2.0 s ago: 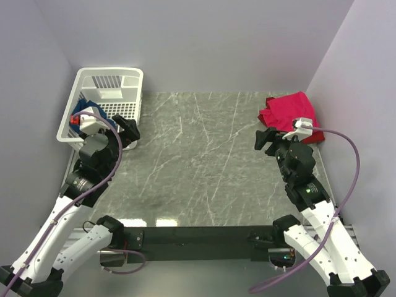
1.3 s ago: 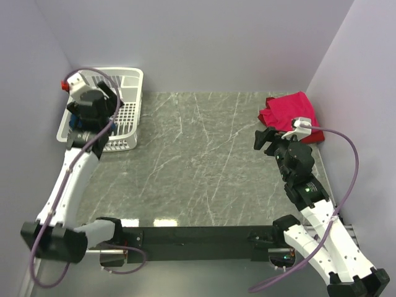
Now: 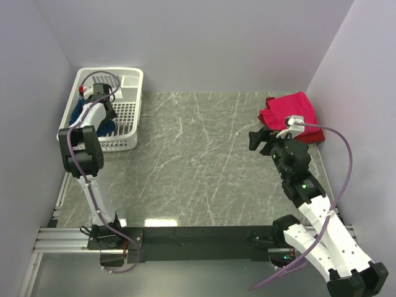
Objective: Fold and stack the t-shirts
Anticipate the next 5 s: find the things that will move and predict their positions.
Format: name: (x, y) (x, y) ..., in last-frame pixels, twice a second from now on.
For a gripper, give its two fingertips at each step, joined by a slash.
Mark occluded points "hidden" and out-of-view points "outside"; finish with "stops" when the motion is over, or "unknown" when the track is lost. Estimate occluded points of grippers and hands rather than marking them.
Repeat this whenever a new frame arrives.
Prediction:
blue t-shirt: (92, 118) (98, 110) (136, 96) (189, 107) (210, 149) stops
robot's left gripper: (93, 129)/(107, 121) (100, 122)/(100, 121) (121, 88)/(121, 88) (164, 121)/(184, 121) (200, 144)/(219, 149) (213, 156)/(229, 162) (219, 162)/(225, 164) (217, 159)/(220, 160) (217, 160)/(222, 162) (218, 164)/(224, 166) (219, 169)/(220, 169)
robot's right gripper: (251, 132)/(270, 133) (252, 131)/(271, 133) (251, 132)/(270, 134) (251, 134)/(270, 136) (241, 143)/(257, 145) (255, 146)/(270, 152) (254, 146)/(270, 153) (244, 151)/(259, 155) (236, 157)/(250, 160) stops

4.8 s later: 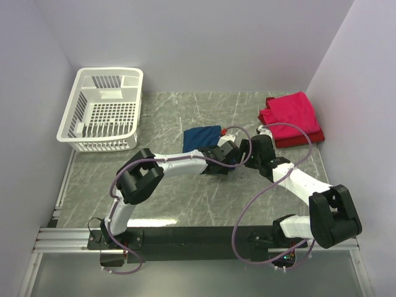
blue t-shirt: (210, 149) (210, 149) (210, 149) (212, 156) (214, 162) stops
robot's left gripper: (217, 166)/(224, 169) (218, 168)/(219, 168) (205, 162)/(205, 162) (176, 139)/(176, 139) (163, 151)/(176, 150) (191, 154)/(204, 156) (221, 163)/(233, 167) (225, 170)/(235, 174) (225, 174)/(231, 176) (224, 174)/(229, 176) (221, 174)/(227, 176)
robot's right gripper: (236, 158)/(250, 161) (232, 158)/(246, 161) (223, 158)/(234, 160) (239, 149)/(239, 149) (248, 147)/(258, 149) (222, 164)/(232, 164) (251, 157)/(261, 160) (258, 157)/(268, 162) (256, 158)/(266, 162) (255, 158)/(264, 162) (253, 158)/(263, 162)

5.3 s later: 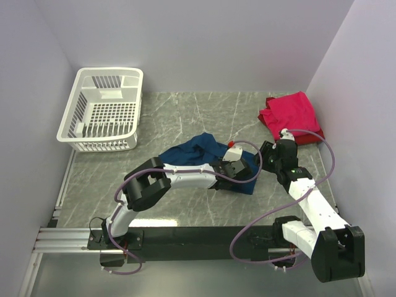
blue t-shirt: (212, 163) (211, 163) (211, 163) (208, 161) (207, 161) (205, 161) (205, 148) (206, 142) (204, 171) stops
robot's left gripper: (221, 174)/(227, 176) (224, 176)/(224, 176) (215, 155)/(215, 155) (172, 134)/(172, 134) (169, 139)/(169, 139) (166, 137)/(166, 137) (150, 87)/(150, 87) (126, 99)/(126, 99) (144, 134)/(144, 134) stops
robot's right gripper: (253, 158)/(263, 162) (252, 158)/(262, 161) (247, 161)/(257, 163) (218, 163)/(227, 163) (207, 171)/(216, 171) (214, 172)/(214, 172) (260, 130)/(260, 130) (294, 135)/(304, 141) (235, 158)/(244, 159) (221, 188)/(231, 187) (223, 194)/(227, 194)

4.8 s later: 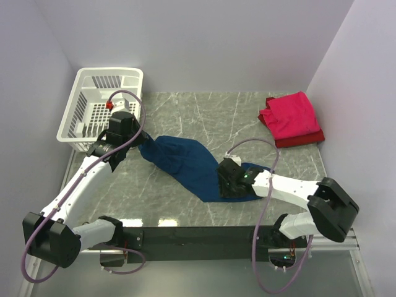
blue t-shirt: (204, 171) (204, 168) (203, 156) (203, 155) (203, 155) (203, 155) (204, 153) (209, 137) (221, 124) (228, 155) (220, 136)
robot's left gripper: (145, 133)/(145, 133) (144, 133)/(144, 133) (146, 113)/(146, 113) (146, 116)/(146, 116) (145, 116)/(145, 116) (145, 117)/(145, 117) (143, 117)/(143, 117) (135, 77)/(135, 77) (99, 58)/(99, 58) (91, 76)/(91, 76) (153, 62)/(153, 62)
robot's right gripper: (220, 195)/(230, 194) (227, 191)/(227, 191) (237, 130)/(244, 131) (223, 158)/(230, 158) (218, 162)/(225, 161) (224, 167)/(228, 166) (238, 155)/(238, 155) (284, 98)/(284, 98) (357, 86)/(357, 86) (388, 110)/(388, 110) (296, 82)/(296, 82)

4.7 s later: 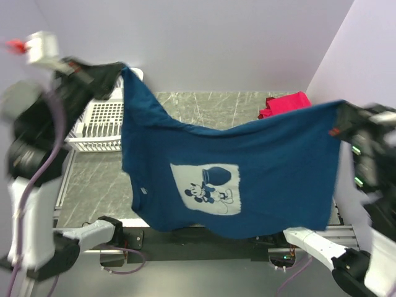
blue t-shirt: (229, 170) (213, 107) (198, 81) (205, 138) stops
robot's left gripper: (123, 63)/(123, 63) (150, 42)/(150, 42) (114, 52)/(114, 52) (156, 163)/(166, 162) (162, 153)/(178, 149) (176, 151)/(193, 147) (169, 152)/(185, 148) (165, 144)/(181, 140) (163, 136)/(179, 131) (159, 134)/(174, 128) (164, 137)/(181, 133)
robot's right gripper: (339, 97)/(339, 97) (289, 58)/(289, 58) (301, 71)/(301, 71) (272, 144)/(280, 144) (260, 136)/(270, 137) (242, 144)/(249, 145) (234, 139)/(240, 140) (227, 126)/(234, 127) (220, 116)/(227, 117) (224, 116)/(230, 118) (250, 127)/(257, 129)

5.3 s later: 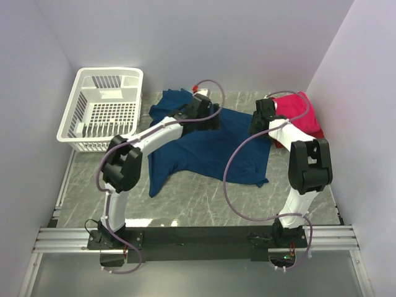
blue t-shirt: (206, 140) (206, 140) (206, 140) (206, 140) (206, 140) (206, 140) (208, 139) (208, 131) stops
robot's left gripper: (200, 126)/(218, 125) (201, 138)/(218, 138) (211, 138)/(227, 138) (218, 143)/(235, 146) (195, 152)/(212, 154) (179, 151)/(196, 152) (165, 149)/(183, 148) (162, 153)/(180, 151) (160, 150)/(179, 147) (157, 182)/(176, 180) (166, 189)/(179, 187)
robot's right gripper: (251, 134)/(258, 136) (249, 133)/(256, 135) (250, 136)/(256, 137) (259, 130)/(265, 132) (262, 129)/(267, 130) (259, 131)/(264, 131) (260, 125)/(260, 125) (254, 91)/(260, 92) (249, 113)/(259, 115) (228, 145)/(238, 145) (225, 145)/(235, 146)

